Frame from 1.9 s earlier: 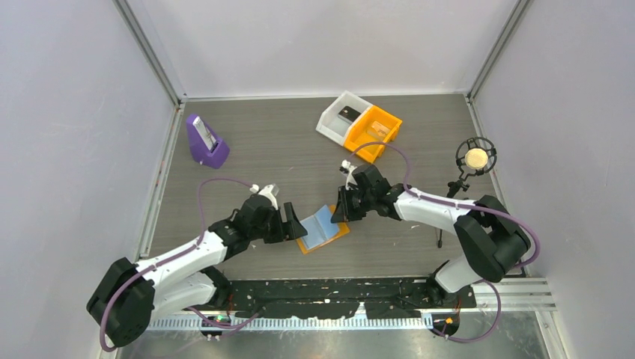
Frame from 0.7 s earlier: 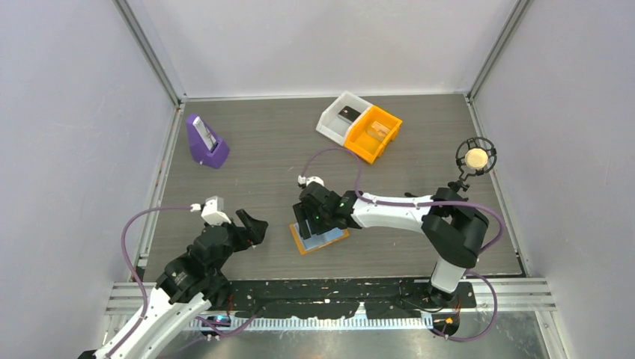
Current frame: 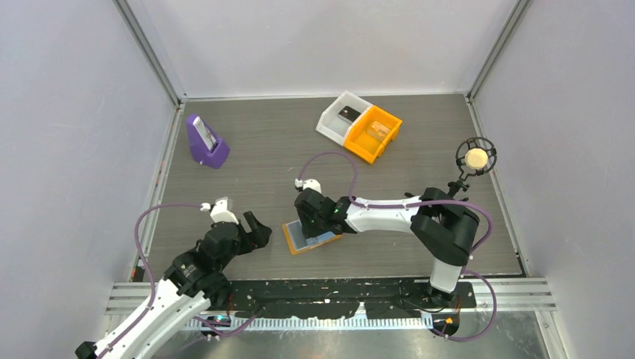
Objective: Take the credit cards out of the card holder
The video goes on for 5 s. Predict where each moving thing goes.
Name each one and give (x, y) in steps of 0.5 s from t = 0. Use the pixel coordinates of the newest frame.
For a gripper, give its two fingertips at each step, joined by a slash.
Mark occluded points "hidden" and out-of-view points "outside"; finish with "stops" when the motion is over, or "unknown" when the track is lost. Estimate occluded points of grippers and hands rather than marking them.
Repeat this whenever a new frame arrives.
robot's left gripper: (248, 235)/(269, 229) (259, 240)/(278, 235) (268, 240)/(285, 234) (268, 240)/(285, 234) (263, 238)/(281, 232) stops
robot's right gripper: (304, 232)/(310, 230) (301, 234)/(304, 233) (300, 233)/(307, 233) (310, 226)/(317, 225) (322, 222)/(332, 220) (303, 238)/(310, 235) (310, 235)/(318, 232) (311, 231)/(327, 224) (307, 231)/(323, 224) stops

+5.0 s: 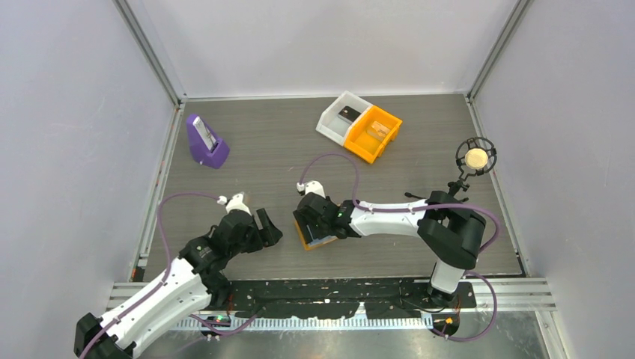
orange card holder with clear sleeves: (322, 229) (318, 232) (310, 239) (309, 240) (309, 239) (308, 239) (306, 240) (306, 240) (305, 241) stops
robot's left gripper: (261, 238)/(280, 232) (261, 237)/(280, 231) (261, 238)/(280, 232) (261, 240)/(280, 234) (262, 239)/(281, 234) (249, 229)/(269, 224) (239, 228)/(259, 222) (239, 229)/(259, 223) (240, 230)/(260, 225) (247, 237)/(268, 232) (251, 238)/(271, 232)
robot's right gripper: (305, 235)/(324, 226) (302, 236)/(317, 229) (301, 238)/(310, 235) (302, 235)/(313, 232) (322, 222)/(334, 218) (306, 229)/(323, 223) (290, 245)/(309, 235) (288, 246)/(307, 237) (289, 245)/(305, 237) stops

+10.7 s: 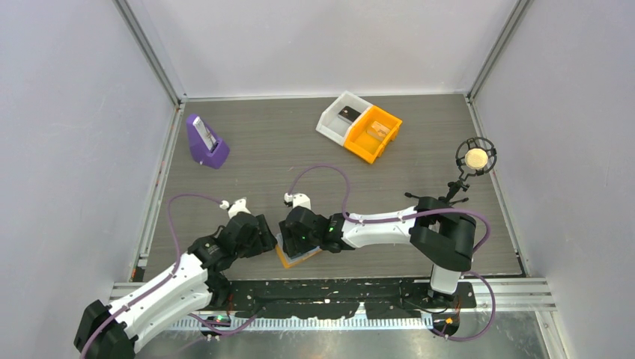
robot's left gripper: (258, 245)/(275, 239) (258, 244)/(275, 239) (259, 244)/(276, 239) (260, 243)/(277, 238) (262, 241)/(278, 236) (264, 240)/(280, 235) (270, 238)/(285, 233) (264, 229)/(281, 224) (248, 229)/(267, 221) (248, 233)/(266, 225) (254, 238)/(270, 231)

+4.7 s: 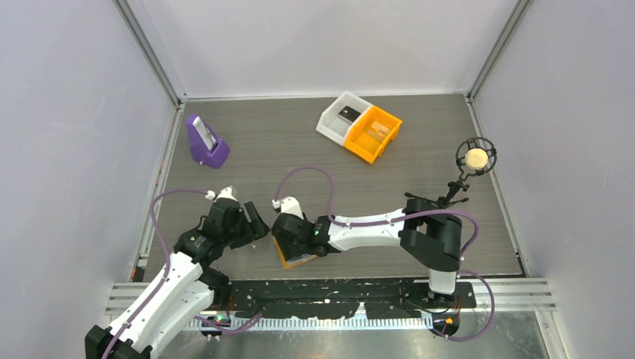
orange card holder with clear sleeves: (301, 247) (304, 244) (307, 243) (307, 244) (308, 244) (313, 243) stops
robot's left gripper: (250, 236)/(267, 228) (258, 239)/(272, 233) (267, 239)/(279, 233) (271, 237)/(283, 232) (275, 238)/(287, 233) (284, 233)/(296, 228) (287, 233)/(299, 229) (266, 226)/(279, 221) (264, 229)/(277, 225) (264, 232)/(277, 227) (268, 233)/(281, 229)
robot's right gripper: (285, 250)/(300, 242) (287, 245)/(298, 240) (291, 241)/(301, 238) (291, 244)/(301, 240) (290, 244)/(302, 240) (295, 239)/(311, 233) (301, 234)/(317, 229) (300, 239)/(312, 235) (302, 239)/(312, 236) (306, 237)/(307, 237) (308, 235)/(308, 235)

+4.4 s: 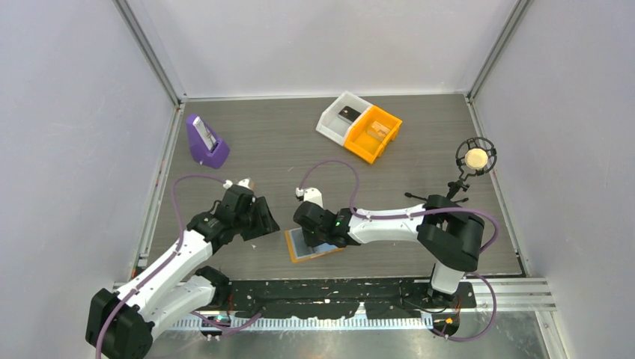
robot's left gripper: (264, 231)/(277, 227) (267, 233)/(280, 229) (277, 232)/(288, 228) (286, 238)/(297, 234) (294, 231)/(305, 227) (293, 229)/(303, 225) (295, 232)/(305, 227) (295, 232)/(305, 227) (299, 231)/(306, 228) stops
robot's right gripper: (307, 238)/(307, 238) (309, 234)/(309, 234) (304, 235)/(305, 235) (304, 238)/(308, 236) (315, 227)/(324, 224) (316, 231)/(323, 228) (314, 232)/(321, 230) stops

